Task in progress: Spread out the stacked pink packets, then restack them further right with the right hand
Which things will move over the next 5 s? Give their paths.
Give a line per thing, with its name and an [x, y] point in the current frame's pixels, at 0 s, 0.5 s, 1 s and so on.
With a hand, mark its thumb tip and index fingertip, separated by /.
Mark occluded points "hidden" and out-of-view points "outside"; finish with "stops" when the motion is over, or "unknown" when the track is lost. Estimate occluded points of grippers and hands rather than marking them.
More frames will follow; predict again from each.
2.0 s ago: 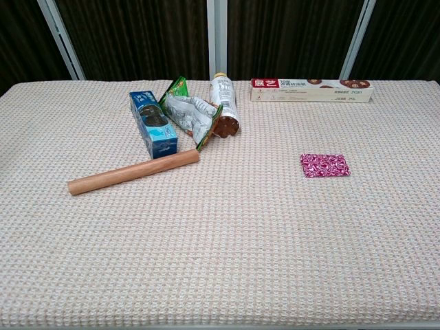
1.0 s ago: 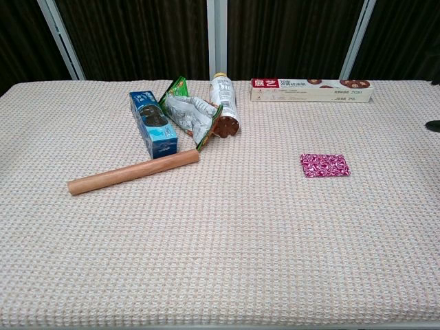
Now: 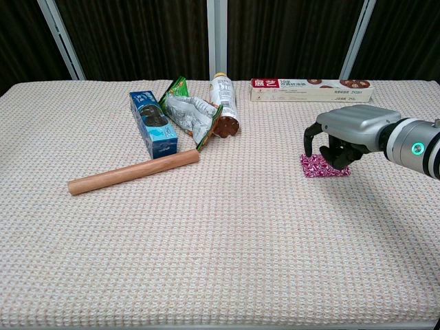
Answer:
pink patterned packet: [324, 166] [324, 166] [327, 166] [342, 167] [360, 168] [367, 169] [367, 169] [367, 169] [368, 169] [372, 169] [382, 168]
right robot hand: [321, 148]/[309, 155] [331, 154]/[317, 159] [333, 161]/[318, 163] [349, 163]/[333, 165] [369, 165]/[352, 168] [379, 163]/[362, 165] [358, 158]/[341, 160] [358, 163]/[342, 166] [363, 162]/[346, 165] [361, 165]/[344, 169] [371, 166]/[354, 169]

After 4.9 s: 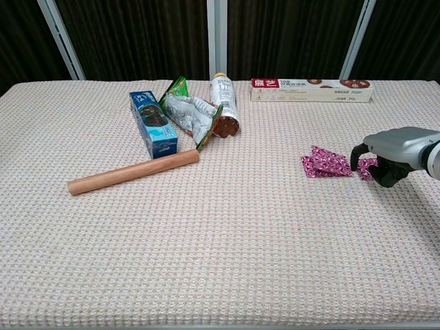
pink patterned packet: [331, 162] [326, 166] [326, 166] [326, 166] [326, 166] [329, 170] [337, 180] [341, 190] [341, 190] [342, 189] [342, 197]
right robot hand: [370, 167]/[353, 170] [375, 164]/[357, 166] [350, 162]/[334, 164] [344, 163]/[327, 164] [343, 159]/[325, 157] [348, 169]/[328, 166] [357, 179]/[335, 175] [361, 188]/[338, 184] [358, 177]/[335, 173] [350, 187]/[329, 183] [349, 185]/[327, 181]

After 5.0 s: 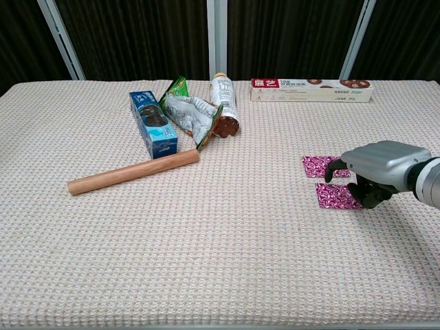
pink patterned packet: [326, 166] [326, 166] [326, 166] [326, 166] [326, 166] [326, 166] [326, 167] [327, 164] [354, 154] [374, 157] [383, 163]
right robot hand: [349, 185]/[327, 181] [351, 164]/[332, 133] [340, 170]/[325, 141] [331, 176]/[319, 149] [331, 179]/[318, 152] [331, 181]/[318, 154] [331, 181]/[319, 156] [332, 177]/[320, 152] [361, 167]/[348, 142] [383, 169]/[367, 145] [394, 175]/[375, 151]

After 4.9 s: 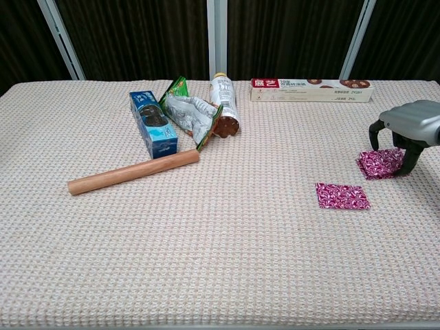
pink patterned packet: [342, 197] [342, 197] [342, 197] [342, 197] [342, 197] [342, 197] [342, 197] [342, 197] [342, 197] [357, 179] [383, 164]
right robot hand: [395, 174]/[375, 150] [394, 179]/[375, 154] [388, 177]/[367, 149] [380, 182]/[359, 152] [372, 199]/[353, 168] [362, 209]/[345, 178] [356, 212]/[339, 182] [354, 213]/[337, 183] [355, 212]/[338, 183] [371, 193]/[355, 166] [398, 175]/[380, 150]

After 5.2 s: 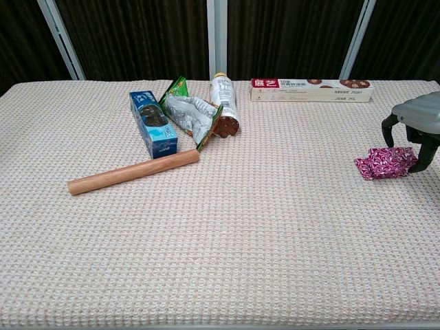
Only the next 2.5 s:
pink patterned packet: [393, 162] [382, 164] [381, 167] stops
right robot hand: [410, 171]/[390, 147] [399, 174]/[381, 152] [398, 179]/[377, 152] [398, 175]/[376, 148] [393, 118]/[388, 82] outside

